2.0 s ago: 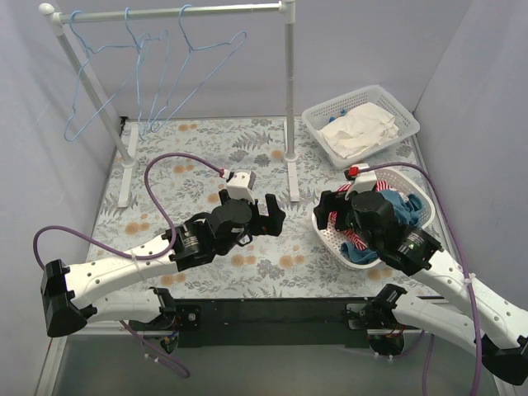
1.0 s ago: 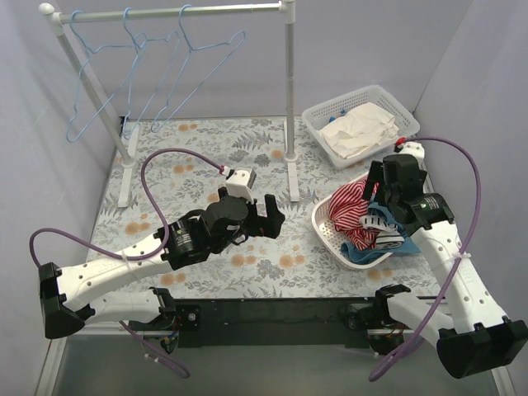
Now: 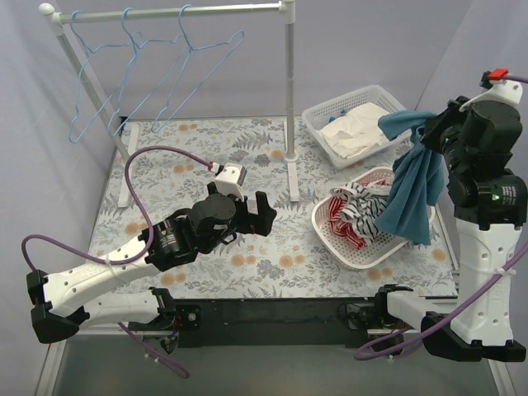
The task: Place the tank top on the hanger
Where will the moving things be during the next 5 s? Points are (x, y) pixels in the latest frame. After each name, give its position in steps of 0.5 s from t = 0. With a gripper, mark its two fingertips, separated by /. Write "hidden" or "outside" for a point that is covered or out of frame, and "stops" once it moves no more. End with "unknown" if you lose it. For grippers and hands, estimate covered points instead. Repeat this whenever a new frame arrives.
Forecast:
blue tank top: (412, 177) (342, 153) (265, 154) (258, 223) (251, 235) (246, 234) (244, 218) (240, 189) (243, 162) (246, 185) (249, 210)
black and white striped garment: (363, 210) (381, 220) (395, 228) stops
robot's left gripper: (243, 203)/(275, 211) (240, 189)/(274, 195) (205, 177)/(240, 175) (214, 212)/(246, 208) (207, 222)/(224, 216) (206, 234)/(220, 226) (213, 217)/(214, 217) (186, 132)/(187, 131) (180, 122)/(182, 121) (216, 214)/(222, 212) (201, 141)/(220, 139)
robot's right gripper: (431, 120)/(431, 120) (405, 69)/(405, 69) (286, 112)/(286, 112) (293, 229)/(304, 229) (278, 247)/(289, 244) (277, 250)/(291, 247) (285, 238)/(285, 238) (293, 127)/(293, 127) (293, 120)/(293, 120) (287, 214)/(290, 214) (284, 202)/(298, 198)

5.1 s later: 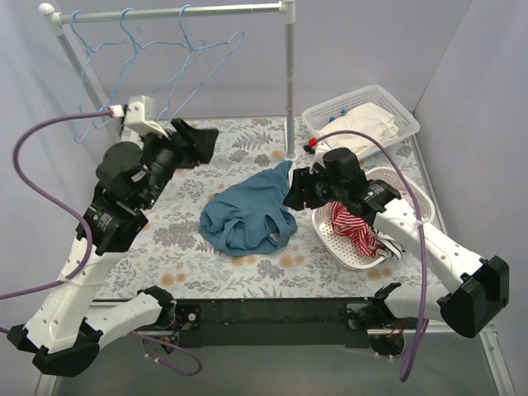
light blue wire hanger: (196, 70) (196, 70) (196, 70) (194, 67) (186, 57) (189, 90) (201, 171) (202, 209) (211, 228) (224, 233) (236, 225)
robot's left gripper: (196, 130)/(217, 128) (161, 71)/(187, 66) (177, 76)/(193, 77) (189, 92)/(192, 92) (185, 76)/(186, 76) (190, 125)/(192, 125) (200, 197)/(201, 198) (200, 229)/(201, 229) (209, 249)/(210, 250) (217, 250)/(218, 250) (233, 242)/(234, 243)
robot's right gripper: (284, 201)/(298, 198) (291, 217)/(303, 212) (295, 219)/(308, 213) (299, 216)/(313, 209) (301, 206)/(316, 200) (298, 213)/(310, 207) (282, 231)/(294, 225) (274, 229)/(285, 222) (286, 216)/(286, 216) (286, 210)/(286, 210) (279, 199)/(279, 199)

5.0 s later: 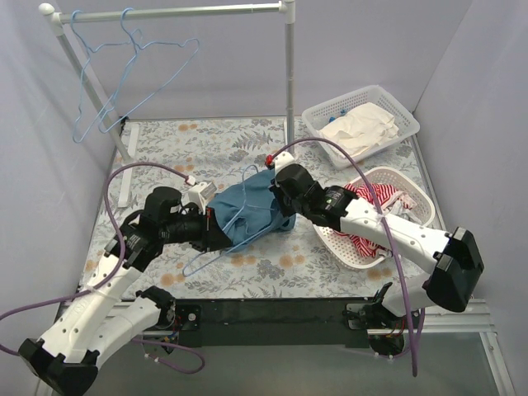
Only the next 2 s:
light blue wire hanger: (237, 224) (243, 212) (247, 207) (252, 205) (256, 206)
robot's left gripper: (232, 243)/(233, 243) (243, 228)/(244, 229) (248, 222)/(249, 223) (255, 221)/(256, 222) (253, 219)/(259, 222)
robot's right gripper: (280, 201)/(280, 201) (273, 187)/(275, 186) (268, 192)/(289, 175) (251, 189)/(264, 180) (258, 178)/(259, 177)

